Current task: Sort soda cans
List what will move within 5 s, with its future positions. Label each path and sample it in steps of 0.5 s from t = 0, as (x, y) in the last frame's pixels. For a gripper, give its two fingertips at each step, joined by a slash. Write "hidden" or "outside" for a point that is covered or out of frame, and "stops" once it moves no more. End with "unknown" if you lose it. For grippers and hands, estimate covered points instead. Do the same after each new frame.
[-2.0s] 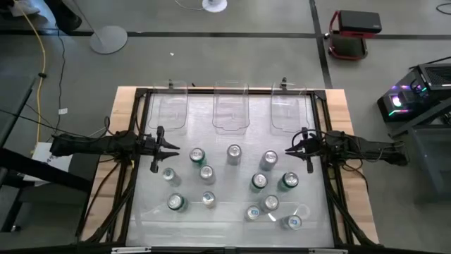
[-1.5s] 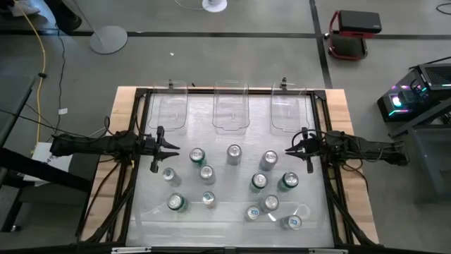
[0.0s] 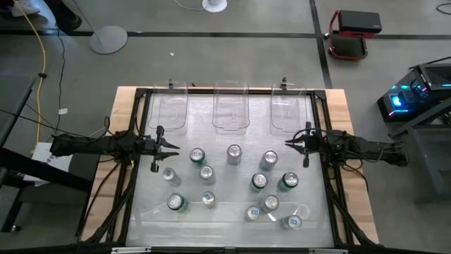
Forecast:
silver soda can: (268, 160) (268, 160) (268, 160) (268, 160) (268, 160) (268, 160) (268, 160) (266, 154) (276, 129) (296, 109) (294, 119)
robot's left gripper: (179, 149)/(179, 153) (168, 137)/(168, 141) (167, 131)/(167, 135) stops
robot's right gripper: (284, 143)/(285, 142) (304, 123)/(303, 122) (308, 116)/(308, 115) (271, 132)/(273, 123) (267, 147)/(267, 129) (268, 162)/(265, 146) (269, 166)/(269, 150) (265, 163)/(267, 150) (277, 131)/(285, 121) (294, 113)/(305, 107) (292, 121)/(302, 116)

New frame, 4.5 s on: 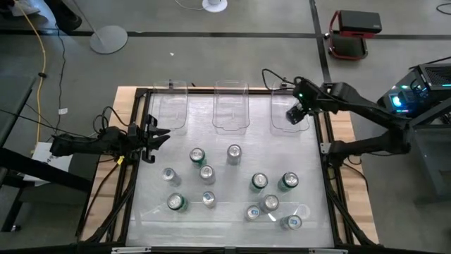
silver soda can: (296, 109) (294, 119) (295, 122) (295, 122) hidden hidden hidden (295, 122) stops
silver soda can: (234, 155) (234, 155) (234, 155) (234, 155) (234, 155) (234, 155) (234, 155) (234, 155) (234, 155) (237, 155) (253, 154)
robot's right gripper: (294, 113)/(305, 107) (292, 121)/(302, 116) (291, 125)/(302, 120) (290, 120)/(301, 113) (258, 119)/(264, 106) (245, 166)/(244, 147) (252, 181)/(250, 162) (235, 161)/(233, 145) (234, 159)/(231, 144) (233, 157)/(232, 145) (253, 148)/(262, 139)

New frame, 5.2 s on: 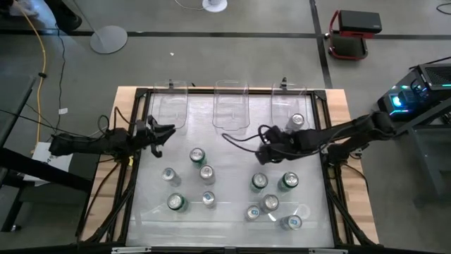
silver soda can: (263, 154) (260, 155) (259, 155) (259, 155) (259, 155) (259, 155) (259, 150) (260, 143) (276, 117) stops
robot's right gripper: (262, 147)/(272, 141) (259, 147)/(271, 144) (257, 148)/(270, 142) (253, 147)/(265, 141) (257, 153)/(263, 140) (257, 159)/(255, 145) (256, 159)/(256, 145) (254, 149)/(259, 137) (280, 115)/(289, 105) (276, 117)/(283, 107) (274, 124)/(281, 116)

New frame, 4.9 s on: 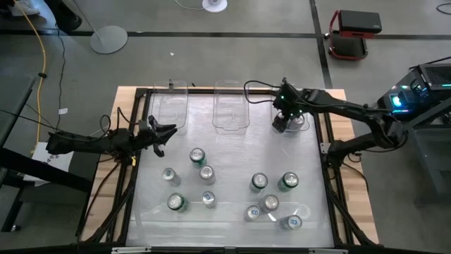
robot's right gripper: (274, 123)/(281, 115) (274, 128)/(281, 118) (274, 126)/(282, 117) (271, 114)/(279, 103) (269, 142)/(272, 128) (275, 142)/(275, 141) (271, 132)/(271, 132) (264, 125)/(264, 125) (235, 146)/(235, 145) (223, 167)/(222, 154) (255, 192)/(260, 179)

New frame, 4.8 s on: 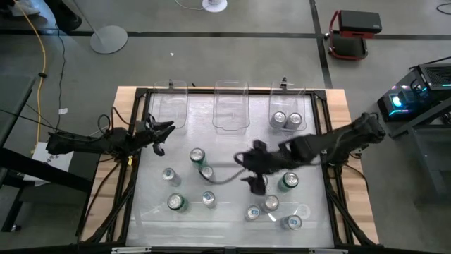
robot's right gripper: (242, 180)/(244, 165) (264, 202)/(272, 191) (270, 202)/(276, 190) (268, 206)/(272, 193) (266, 210)/(270, 193) (268, 210)/(271, 193) (270, 211)/(274, 194) (271, 209)/(271, 193) (270, 208)/(269, 193) (266, 201)/(265, 186) (276, 175)/(275, 159)

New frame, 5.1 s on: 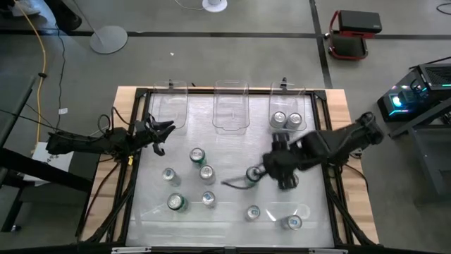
silver soda can: hidden hidden (273, 145) (272, 147) (272, 147) (271, 147) (268, 142) (265, 138) (274, 105) (283, 95) (285, 96)
robot's right gripper: (272, 168)/(271, 153) (275, 156)/(272, 144) (273, 154)/(271, 140) (267, 146)/(269, 130) (268, 145)/(282, 140) (265, 148)/(280, 141) (266, 150)/(276, 140) (267, 151)/(272, 139) (277, 106)/(285, 92) (289, 107)/(294, 96) (293, 113)/(297, 103)

